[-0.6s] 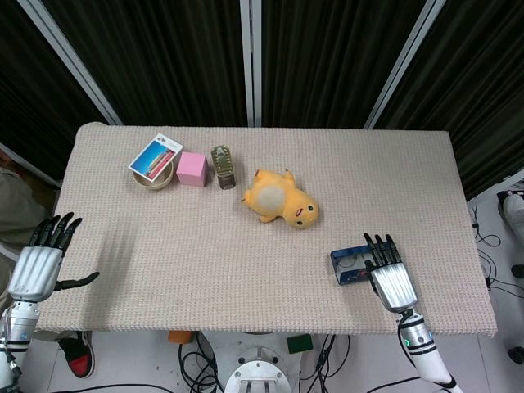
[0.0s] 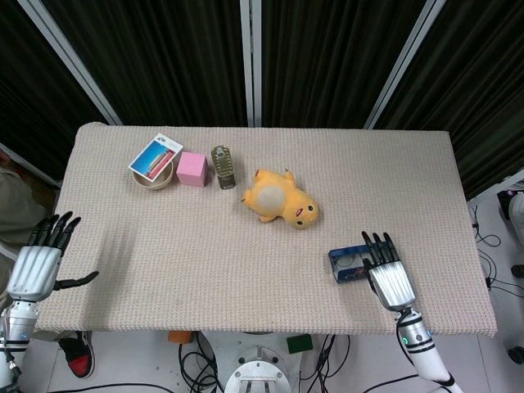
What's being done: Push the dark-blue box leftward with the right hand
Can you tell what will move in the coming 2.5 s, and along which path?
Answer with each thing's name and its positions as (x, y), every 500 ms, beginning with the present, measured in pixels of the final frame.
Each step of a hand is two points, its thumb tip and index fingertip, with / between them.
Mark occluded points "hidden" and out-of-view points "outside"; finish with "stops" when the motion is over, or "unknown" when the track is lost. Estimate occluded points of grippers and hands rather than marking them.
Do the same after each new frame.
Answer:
dark-blue box: (353, 263) (348, 257) (346, 255) (345, 253) (345, 249) (343, 248)
right robot hand: (365, 260)/(363, 232) (360, 249)/(357, 218) (354, 240)/(352, 209) (351, 234)/(349, 205) (350, 228)/(350, 200) (348, 237)/(340, 205)

